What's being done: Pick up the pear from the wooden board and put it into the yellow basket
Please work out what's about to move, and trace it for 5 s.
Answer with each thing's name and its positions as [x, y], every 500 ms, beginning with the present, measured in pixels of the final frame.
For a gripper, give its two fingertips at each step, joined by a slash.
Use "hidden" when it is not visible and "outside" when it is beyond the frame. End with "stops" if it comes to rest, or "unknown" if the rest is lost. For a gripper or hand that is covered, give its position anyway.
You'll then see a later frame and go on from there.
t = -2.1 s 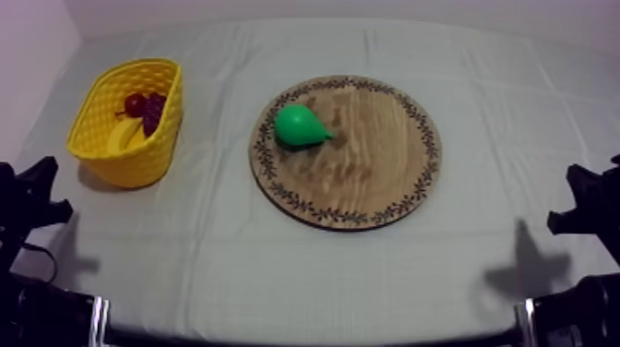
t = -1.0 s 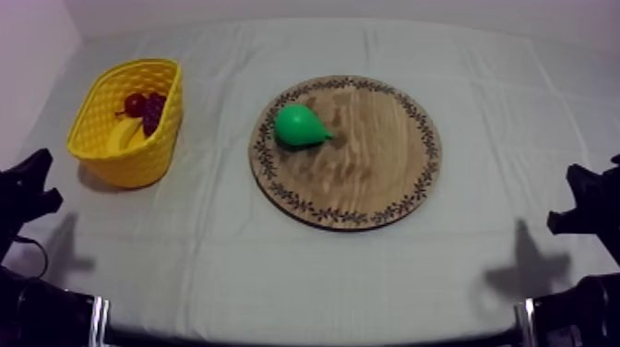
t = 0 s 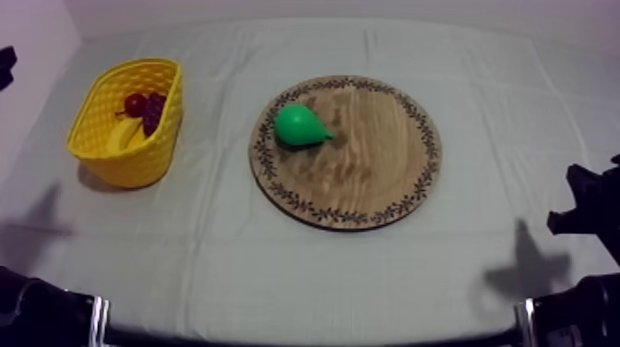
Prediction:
robot's left gripper: [17, 63]/[17, 63] outside outside outside outside [292, 40]/[292, 40] [263, 43]/[281, 67] [239, 47]/[274, 100] [251, 78]/[280, 129] [274, 93]/[297, 142] [287, 107]/[308, 152]

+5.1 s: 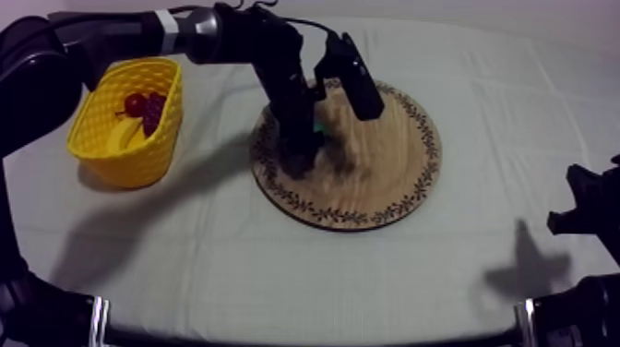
green pear: [300, 127] [298, 126] [279, 111] [214, 60] [133, 36] [118, 78] [117, 95] [125, 117] [137, 148] stops
robot's left gripper: [289, 109]/[310, 154] [294, 113]/[314, 151] [284, 100]/[303, 129] [213, 53]/[239, 80] [120, 23]/[158, 31] [105, 71]/[141, 75] [112, 99]/[147, 103] [108, 97]/[152, 103] [100, 80]/[147, 78] [91, 51]/[99, 50] [54, 88]/[55, 87]

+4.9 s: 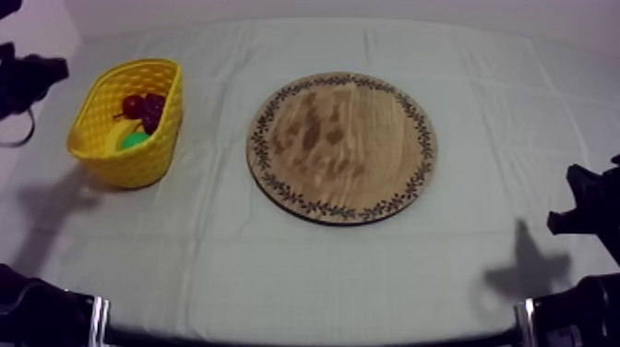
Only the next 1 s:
robot's left gripper: [61, 73]/[63, 73] [46, 136]/[46, 136] [57, 162]/[57, 162]

